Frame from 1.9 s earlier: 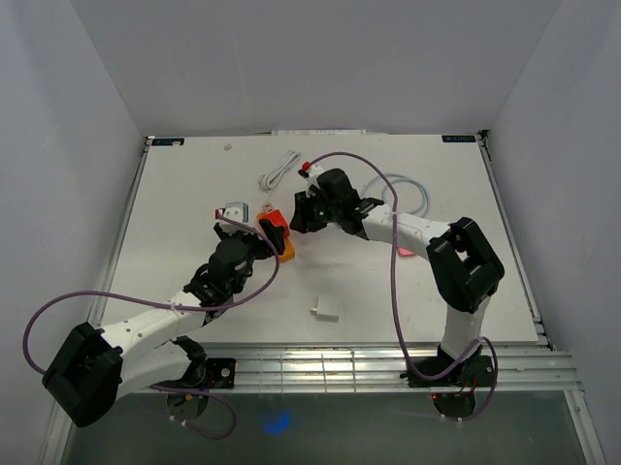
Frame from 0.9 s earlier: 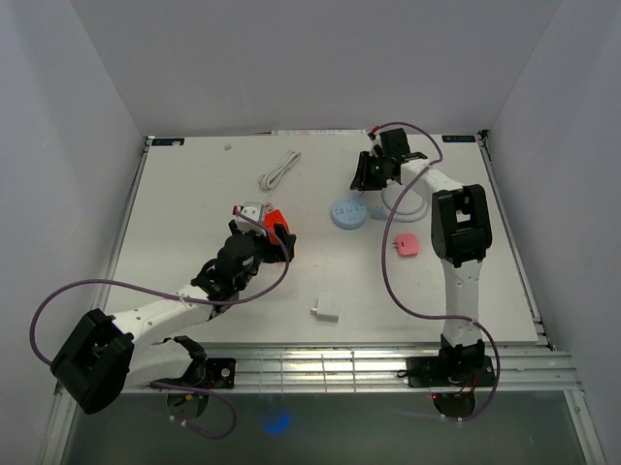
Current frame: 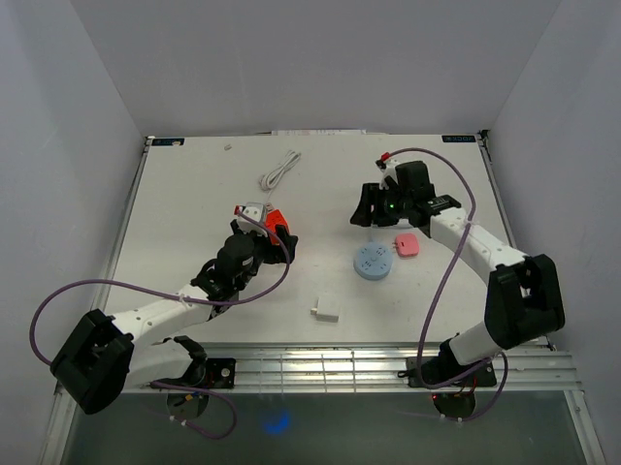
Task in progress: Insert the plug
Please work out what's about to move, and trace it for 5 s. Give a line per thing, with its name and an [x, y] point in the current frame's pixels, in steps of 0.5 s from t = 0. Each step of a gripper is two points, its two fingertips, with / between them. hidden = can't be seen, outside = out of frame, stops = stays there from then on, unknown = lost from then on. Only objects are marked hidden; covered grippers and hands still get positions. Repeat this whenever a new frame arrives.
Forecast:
pink plug: [407, 245] [407, 245] [407, 245] [407, 245] [407, 245] [407, 246] [405, 228] [375, 224] [349, 230] [341, 232] [339, 233]
robot's left gripper: [267, 232]/[296, 236] [270, 232]/[298, 237] [271, 232]/[299, 239] [272, 234]/[300, 240] [273, 233]/[301, 240] [273, 233]/[301, 240] [287, 237]/[312, 247] [323, 231]/[343, 244] [337, 230]/[356, 246] [336, 233]/[350, 244] [338, 237]/[342, 240]
robot's right gripper: [352, 220]/[367, 219] [397, 235]/[421, 243] [404, 234]/[428, 247] [411, 222]/[427, 248] [405, 231]/[418, 257] [409, 237]/[417, 256] [409, 212]/[422, 231] [370, 209]/[388, 217] [341, 220]/[356, 223] [332, 224]/[347, 227] [331, 226]/[346, 229]

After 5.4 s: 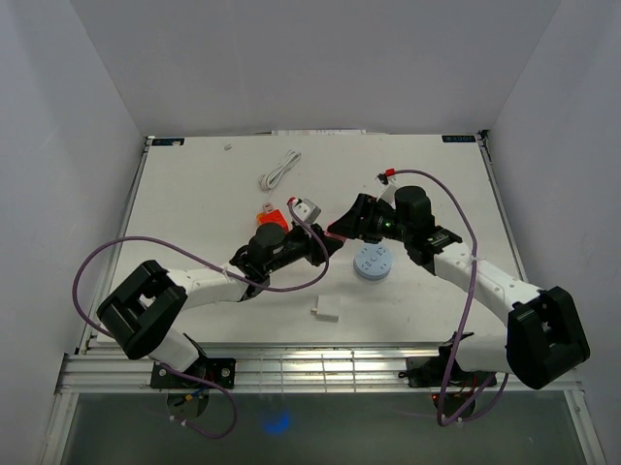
pink plug: [337, 233] [335, 235] [334, 238] [335, 241] [335, 241] [336, 241] [344, 238] [356, 234] [373, 243] stops
robot's left gripper: [339, 238]/[344, 243] [337, 242]/[341, 245] [335, 245]/[339, 249] [336, 245]/[340, 249] [334, 246]/[338, 250] [335, 246]/[339, 251] [329, 240]/[343, 255] [313, 226]/[337, 246] [307, 228]/[333, 246] stops
robot's right gripper: [329, 228]/[343, 231] [328, 231]/[343, 234] [328, 236]/[343, 238] [329, 237]/[343, 238] [326, 237]/[344, 240] [326, 238]/[341, 242] [327, 238]/[341, 241] [349, 229]/[367, 229] [369, 239]/[389, 232] [366, 234]/[385, 224] [362, 239]/[380, 228]

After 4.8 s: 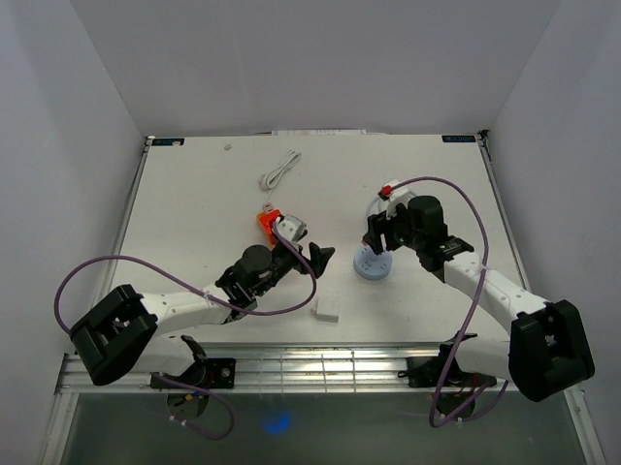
round blue power socket: [373, 261] [373, 261] [373, 261] [373, 261] [373, 262] [373, 263] [372, 264] [371, 267] [367, 269] stops
pink plug: [372, 241] [370, 245] [368, 248] [367, 249] [367, 249] [366, 250] [363, 249] [364, 250] [361, 254] [358, 256] [356, 253]
robot's right gripper: [365, 236]/[383, 225] [359, 242]/[377, 230] [360, 244]/[378, 232] [357, 245]/[375, 232] [357, 245]/[375, 233] [356, 248]/[375, 235] [355, 248]/[373, 235] [355, 250]/[375, 239] [353, 253]/[374, 243] stops

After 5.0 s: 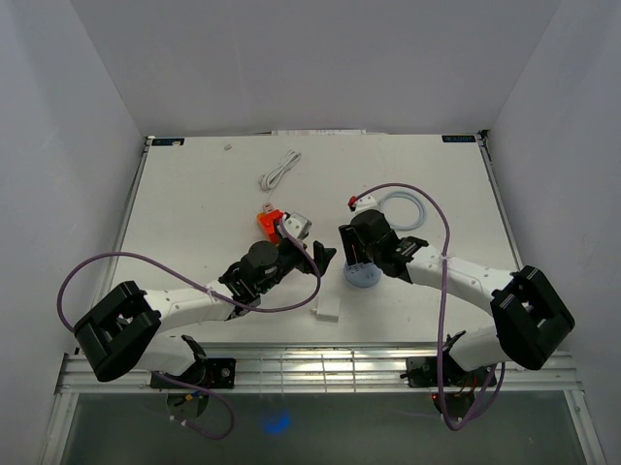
white charger plug: [327, 309] [327, 309] [327, 309] [327, 309] [327, 309] [327, 309] [327, 309] [327, 309] [327, 309] [327, 309] [326, 286]
robot's left gripper: [309, 232]/[335, 249] [309, 232]/[335, 249] [308, 232]/[334, 249] [302, 230]/[330, 245] [296, 228]/[323, 239] [299, 260]/[324, 265] [305, 284]/[330, 291] [311, 289]/[338, 299] [316, 291]/[344, 303] [322, 294]/[342, 303] [326, 282]/[346, 287]
robot's right gripper: [349, 251]/[371, 244] [347, 252]/[369, 245] [347, 252]/[370, 245] [339, 237]/[368, 227] [353, 258]/[382, 249] [360, 253]/[390, 244] [375, 246]/[406, 242] [375, 251]/[406, 246] [373, 253]/[403, 248] [374, 257]/[405, 251] [366, 266]/[394, 255]

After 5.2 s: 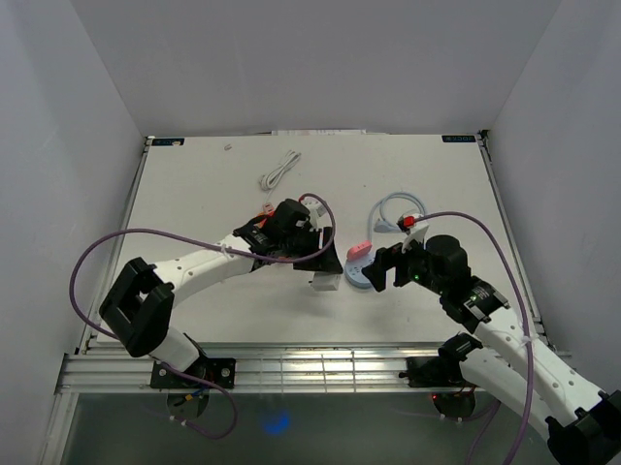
white charger plug: [326, 279] [321, 269] [310, 261] [304, 261] [304, 261] [304, 261] [305, 261] [320, 263] hidden hidden hidden
robot's left gripper: [325, 270]/[343, 272] [332, 266]/[348, 264] [313, 258]/[326, 252] [307, 256]/[320, 250] [308, 255]/[321, 248] [309, 255]/[321, 248] [306, 251]/[322, 243] [294, 234]/[313, 227] [312, 237]/[331, 232] [326, 242]/[347, 238] [322, 260]/[340, 260]
robot's right gripper: [363, 269]/[388, 255] [351, 274]/[371, 254] [334, 287]/[345, 256] [315, 266]/[330, 238] [307, 268]/[322, 243] [300, 271]/[311, 250] [301, 267]/[310, 252] [324, 262]/[338, 250] [383, 255]/[403, 257] [393, 258]/[413, 264] [392, 262]/[411, 270]

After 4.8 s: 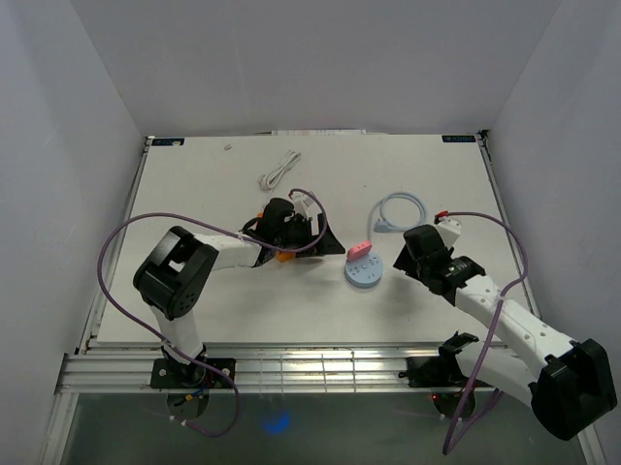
round blue power socket: [363, 269] [344, 262] [332, 252] [332, 252] [332, 251] [332, 249] [331, 247] stops
pink plug: [359, 251] [343, 240] [331, 231] [331, 231] [331, 231] [331, 229] [329, 227] stops
robot's left gripper: [325, 253]/[344, 251] [321, 243]/[338, 248] [312, 240]/[330, 243] [305, 237]/[324, 239] stops
robot's right gripper: [401, 259]/[420, 268] [369, 255]/[386, 262] [353, 229]/[372, 234] [342, 234]/[361, 234] [339, 241]/[358, 239] [337, 239]/[357, 236] [336, 237]/[354, 232] stops

